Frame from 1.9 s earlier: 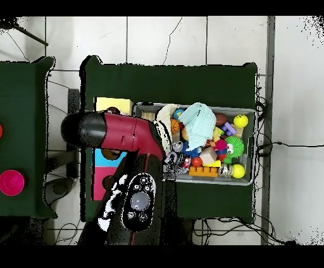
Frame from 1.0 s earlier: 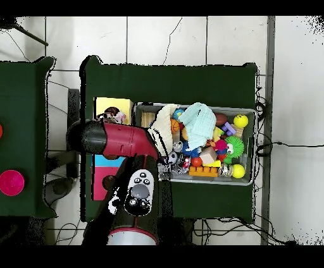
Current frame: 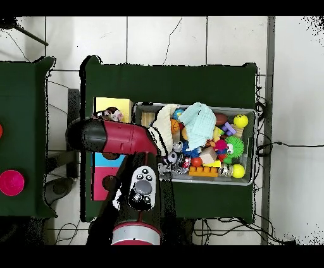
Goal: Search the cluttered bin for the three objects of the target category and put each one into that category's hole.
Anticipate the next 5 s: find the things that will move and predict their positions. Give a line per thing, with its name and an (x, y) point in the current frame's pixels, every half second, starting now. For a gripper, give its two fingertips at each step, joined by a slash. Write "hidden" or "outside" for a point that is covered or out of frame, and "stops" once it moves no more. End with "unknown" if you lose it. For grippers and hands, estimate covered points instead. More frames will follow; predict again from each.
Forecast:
gripper: (113, 123)/(113, 123) (112, 119)/(112, 119) (114, 115)/(114, 115) (114, 110)/(114, 110) (115, 110)/(115, 110) (120, 111)/(120, 111) (121, 115)/(121, 115) (119, 111)/(119, 111) (111, 93)/(111, 93) (109, 80)/(109, 80) (113, 77)/(113, 77)

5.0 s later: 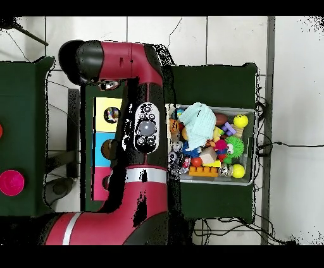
gripper: (114, 78)/(114, 78) (118, 80)/(118, 80) (121, 84)/(121, 84) (123, 94)/(123, 94) (126, 104)/(126, 104) (124, 112)/(124, 112) (117, 116)/(117, 116) (110, 119)/(110, 119) (115, 115)/(115, 115) (115, 111)/(115, 111) (115, 111)/(115, 111)

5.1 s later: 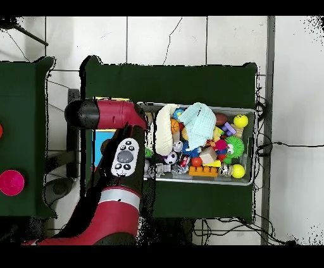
gripper: (117, 112)/(117, 112) (119, 116)/(119, 116) (118, 117)/(118, 117) (117, 111)/(117, 111) (120, 84)/(120, 84) (123, 60)/(123, 60) (128, 47)/(128, 47) (140, 58)/(140, 58) (141, 69)/(141, 69) (129, 66)/(129, 66) (123, 54)/(123, 54)

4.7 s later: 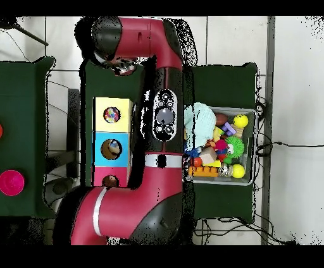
gripper: (129, 66)/(129, 66) (123, 54)/(123, 54) (130, 57)/(130, 57) (138, 69)/(138, 69) (139, 77)/(139, 77) (134, 80)/(134, 80) (130, 80)/(130, 80) (133, 87)/(133, 87) (132, 93)/(132, 93) (125, 98)/(125, 98) (117, 100)/(117, 100)

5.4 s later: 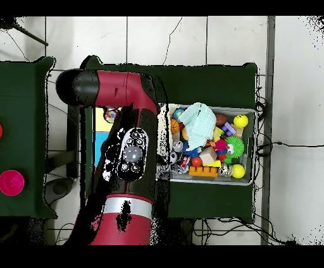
gripper: (118, 98)/(118, 98) (123, 97)/(123, 97) (122, 97)/(122, 97) (118, 103)/(118, 103) (117, 109)/(117, 109) (120, 118)/(120, 118) (119, 117)/(119, 117) (120, 120)/(120, 120) (120, 116)/(120, 116) (120, 115)/(120, 115) (123, 118)/(123, 118)

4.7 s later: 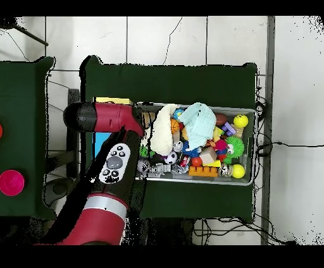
gripper: (120, 115)/(120, 115) (121, 119)/(121, 119) (120, 117)/(120, 117) (122, 112)/(122, 112) (133, 109)/(133, 109) (153, 105)/(153, 105) (167, 98)/(167, 98) (166, 100)/(166, 100) (161, 98)/(164, 108) (158, 94)/(161, 105) (157, 89)/(160, 100)

